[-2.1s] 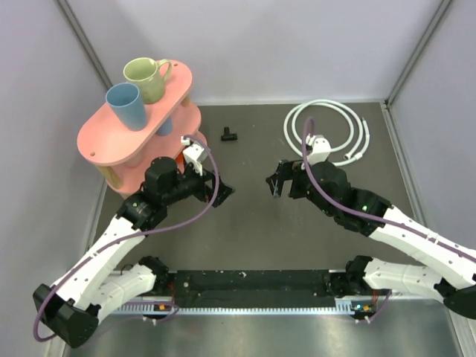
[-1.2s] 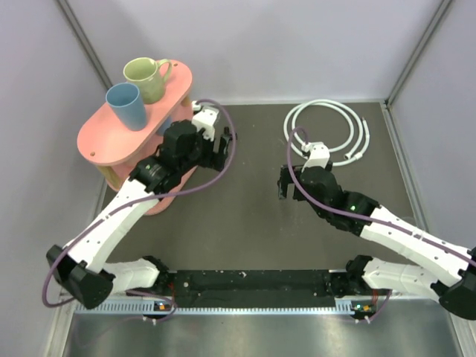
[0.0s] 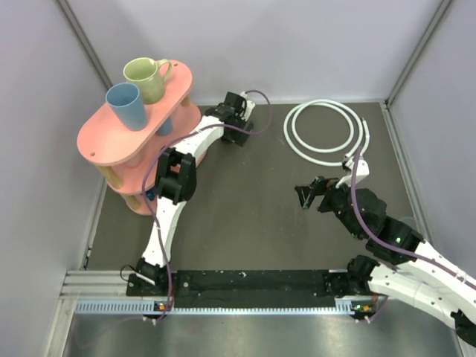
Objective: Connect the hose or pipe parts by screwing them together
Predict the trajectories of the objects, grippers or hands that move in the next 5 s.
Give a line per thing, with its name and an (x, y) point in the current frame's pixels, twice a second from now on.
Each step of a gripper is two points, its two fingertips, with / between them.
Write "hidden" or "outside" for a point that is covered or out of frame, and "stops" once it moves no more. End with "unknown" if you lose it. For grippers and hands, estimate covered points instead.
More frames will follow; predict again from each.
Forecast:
black T-shaped pipe fitting: hidden hidden hidden hidden (228, 135) (230, 137) hidden hidden (239, 148) stops
robot's left gripper: (224, 134)/(241, 144) (221, 132)/(239, 141) (226, 139)/(242, 147) (230, 141)/(246, 149) (222, 128)/(239, 132) (225, 135)/(243, 137) (235, 151)/(252, 154) (239, 157)/(256, 160) (229, 138)/(248, 141) (225, 140)/(243, 142) (233, 148)/(247, 150)
robot's right gripper: (297, 186)/(323, 183) (290, 189)/(316, 186) (294, 188)/(319, 185) (297, 188)/(321, 185) (299, 187)/(323, 184) (305, 184)/(328, 180) (311, 184)/(333, 181) (301, 188)/(323, 184) (302, 189)/(324, 186) stops

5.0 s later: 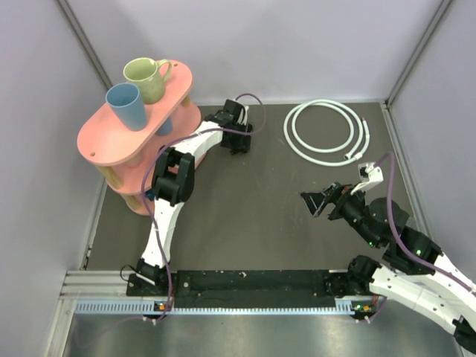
black T-shaped pipe fitting: (239, 148) (243, 150) (246, 180) (252, 198) (269, 195) (270, 195) (270, 195) (268, 201) (267, 208) (268, 205) (268, 201)
robot's left gripper: (233, 148)/(248, 150) (240, 154)/(244, 155) (244, 184)/(246, 184) (253, 203)/(255, 203) (269, 199)/(271, 199) (272, 200)/(274, 199) (266, 198)/(279, 201) (250, 192)/(259, 201) (255, 206)/(259, 214) (261, 208)/(262, 208) (263, 205)/(263, 205)
robot's right gripper: (302, 191)/(324, 189) (304, 192)/(325, 190) (293, 189)/(315, 190) (278, 194)/(294, 197) (275, 188)/(284, 192) (274, 187)/(277, 188) (273, 177)/(277, 176) (262, 192)/(264, 188) (262, 204)/(262, 200) (264, 208)/(265, 193) (269, 209)/(271, 197)

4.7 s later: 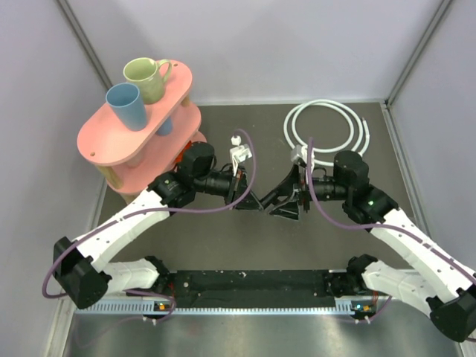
black T-shaped pipe fitting: (268, 202) (268, 200) (267, 201) (265, 202) (265, 201) (255, 196) (239, 196) (232, 206) (233, 209) stops
robot's left gripper: (262, 206)/(262, 207) (262, 204)/(262, 205) (266, 188)/(270, 195) (266, 197)/(270, 202) (269, 202)/(270, 203) (258, 192)/(260, 194) (233, 196)/(237, 198) (231, 203)/(234, 206) (231, 207)/(234, 210) stops
robot's right gripper: (268, 210)/(270, 194) (271, 204)/(271, 202) (270, 209)/(270, 206) (269, 210)/(269, 206) (268, 210)/(269, 207) (267, 210)/(274, 194) (301, 144)/(323, 140) (328, 127)/(351, 129) (329, 126)/(350, 128) (332, 134)/(349, 138) (338, 149)/(354, 154)

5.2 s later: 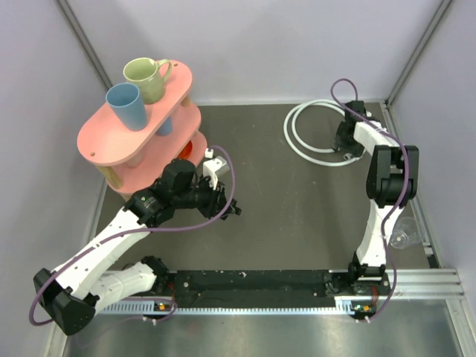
white coiled hose: (326, 132) (326, 132) (326, 132) (326, 132) (326, 132) (326, 132) (326, 133) (321, 134) (304, 144) (289, 152) (289, 152)
robot's right gripper: (339, 152)/(353, 157) (330, 164)/(340, 167) (334, 158)/(345, 162) (356, 150)/(366, 156) (348, 160)/(355, 165) (343, 162)/(350, 167) (344, 162)/(348, 164) (334, 163)/(337, 165) (302, 181)/(306, 181) (307, 187)/(317, 190) (312, 178)/(319, 185)

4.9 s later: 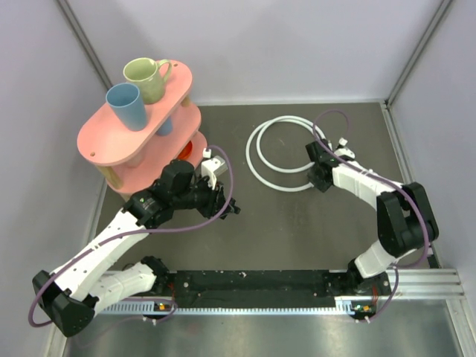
black T-shaped pipe fitting: (231, 208) (230, 208) (230, 208) (230, 208) (228, 207) (224, 186) (203, 170) (198, 181) (201, 183) (210, 163) (216, 150)
white coiled hose: (289, 152) (290, 151) (291, 150) (292, 149) (315, 117) (311, 114) (297, 139) (300, 141) (300, 146) stops
robot's left gripper: (229, 206)/(232, 209) (229, 206)/(232, 209) (229, 206)/(232, 209) (228, 206)/(232, 209) (227, 204)/(231, 207) (222, 184)/(226, 186) (199, 170)/(205, 171) (197, 183)/(203, 184) (198, 182)/(203, 182) (209, 163)/(211, 162) (214, 143)/(215, 143)
robot's right gripper: (312, 179)/(320, 186) (313, 178)/(318, 184) (314, 183)/(319, 188) (336, 162)/(338, 164) (351, 61)/(353, 61) (307, 68)/(308, 66) (266, 153)/(267, 151) (272, 167)/(272, 165) (275, 180)/(275, 178) (285, 178)/(286, 176) (284, 189)/(284, 187)

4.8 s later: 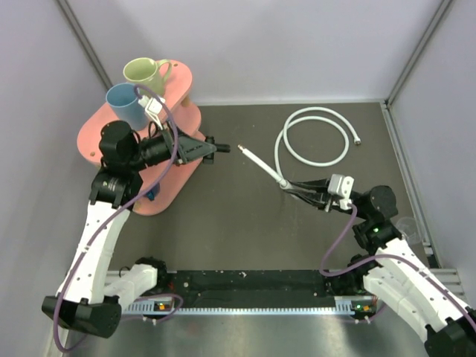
black T-shaped pipe fitting: (215, 149) (218, 152) (221, 152) (221, 153) (223, 156) (225, 160) (226, 162) (231, 167) (237, 172) (242, 171) (240, 167)
white coiled hose: (303, 148) (302, 151) (301, 152) (301, 153) (301, 154) (301, 156) (302, 157) (304, 158) (307, 158) stops
robot's left gripper: (213, 146)/(214, 146) (217, 149)/(218, 149) (219, 149)/(220, 148) (220, 150)/(220, 150) (221, 153)/(221, 152) (224, 157)/(224, 157) (227, 160)/(226, 161) (234, 171)/(234, 173) (238, 171)/(238, 172) (242, 169)/(243, 170) (242, 166)/(243, 167)
robot's right gripper: (286, 185)/(287, 182) (284, 191)/(284, 189) (285, 194)/(285, 191) (285, 194)/(285, 192) (282, 199)/(282, 197) (281, 201)/(281, 199) (281, 199)/(281, 196) (279, 186)/(279, 184) (272, 184)/(272, 182) (260, 176)/(260, 174) (256, 172)/(256, 170)

